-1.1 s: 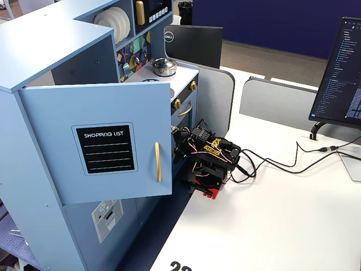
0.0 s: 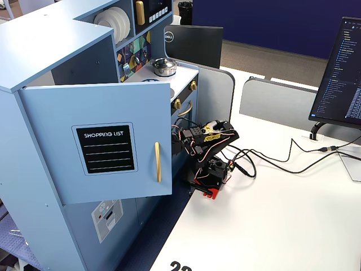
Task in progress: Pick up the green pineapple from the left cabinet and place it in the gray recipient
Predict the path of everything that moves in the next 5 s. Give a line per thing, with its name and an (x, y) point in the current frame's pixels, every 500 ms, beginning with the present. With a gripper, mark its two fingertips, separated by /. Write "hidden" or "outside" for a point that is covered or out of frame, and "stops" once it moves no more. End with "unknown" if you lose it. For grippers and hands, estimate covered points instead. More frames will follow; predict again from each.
green toy pineapple: hidden hidden hidden hidden hidden hidden (154, 79) (133, 81) (135, 86) hidden hidden
black robot gripper: (161, 164)/(159, 159) (144, 158)/(140, 145) (130, 154)/(126, 140) (121, 154)/(119, 144) (129, 149)/(128, 141) (146, 130)/(147, 122) (150, 85)/(155, 78) (130, 89)/(136, 82) (131, 94)/(138, 85) (130, 96)/(138, 85) (145, 118)/(150, 110)

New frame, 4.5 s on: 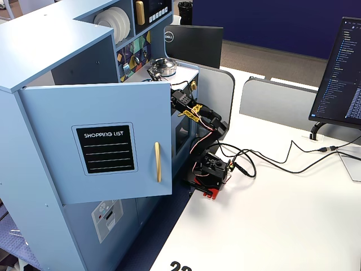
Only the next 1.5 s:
black robot gripper: (130, 96)/(138, 85) (145, 118)/(150, 110) (160, 141)/(162, 136) (175, 163)/(174, 161)

